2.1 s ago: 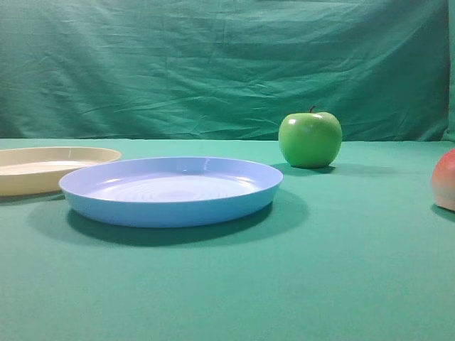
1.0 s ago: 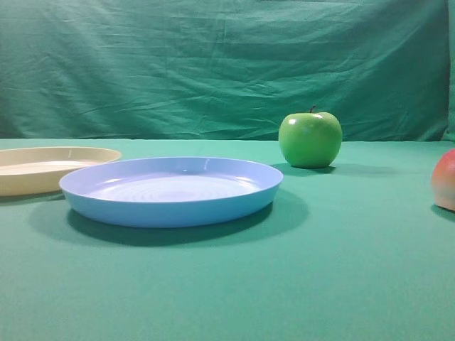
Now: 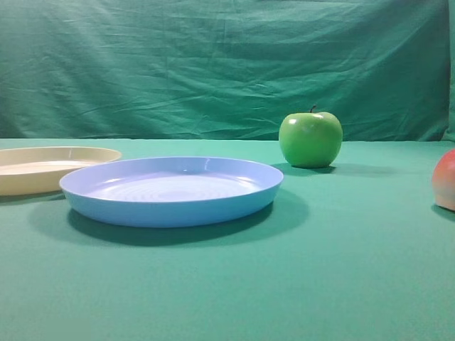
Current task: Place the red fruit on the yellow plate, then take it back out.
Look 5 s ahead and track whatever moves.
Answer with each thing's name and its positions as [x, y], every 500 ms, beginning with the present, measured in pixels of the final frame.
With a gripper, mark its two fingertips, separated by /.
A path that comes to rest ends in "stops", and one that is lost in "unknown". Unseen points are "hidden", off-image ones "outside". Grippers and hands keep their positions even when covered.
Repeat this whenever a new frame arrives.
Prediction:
red fruit: [454, 180] [454, 180] [454, 180] [454, 180] [453, 174] [446, 151] [439, 129] [373, 80] [231, 0] [117, 50] [53, 131]
black robot gripper: outside outside outside outside [449, 118]/[454, 115] [436, 125]/[454, 120] [423, 131]/[454, 125] [415, 135]/[454, 128] outside [92, 60]/[140, 45] [30, 141]/[77, 124]

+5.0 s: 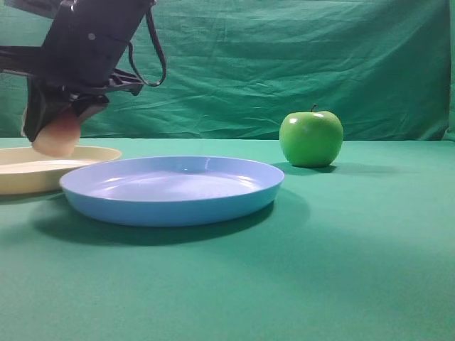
red fruit: [53, 131] [43, 141] [34, 150] stops
black robot gripper: [30, 141]/[77, 124] [71, 85]/[103, 78] [112, 29]/[129, 31] outside outside outside outside outside outside outside outside

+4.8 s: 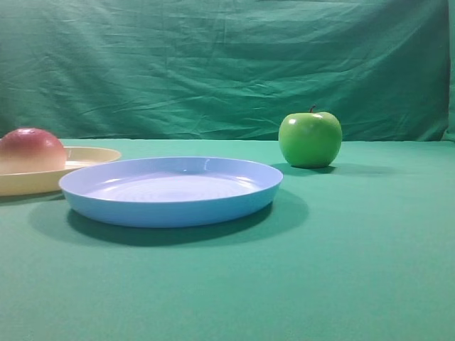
black robot gripper: outside outside outside outside outside outside outside outside outside [36, 47]/[62, 56] [3, 99]/[53, 110]

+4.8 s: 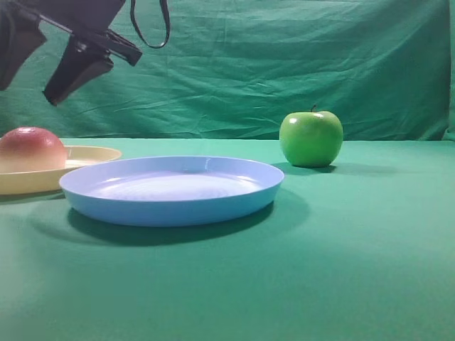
red fruit: [31, 153] [35, 152] [38, 152] [60, 125] [122, 58] [231, 8] [348, 38] [443, 117] [454, 169] [454, 178] [454, 178]
black robot gripper: [1, 90]/[51, 103] [5, 121]/[57, 124] [9, 152]/[63, 145] [34, 142]/[85, 127] [99, 73]/[143, 54] [147, 27]/[192, 7] outside [441, 149]/[454, 142] [424, 180]/[454, 174] [405, 120]/[454, 116] [420, 9]/[454, 10]

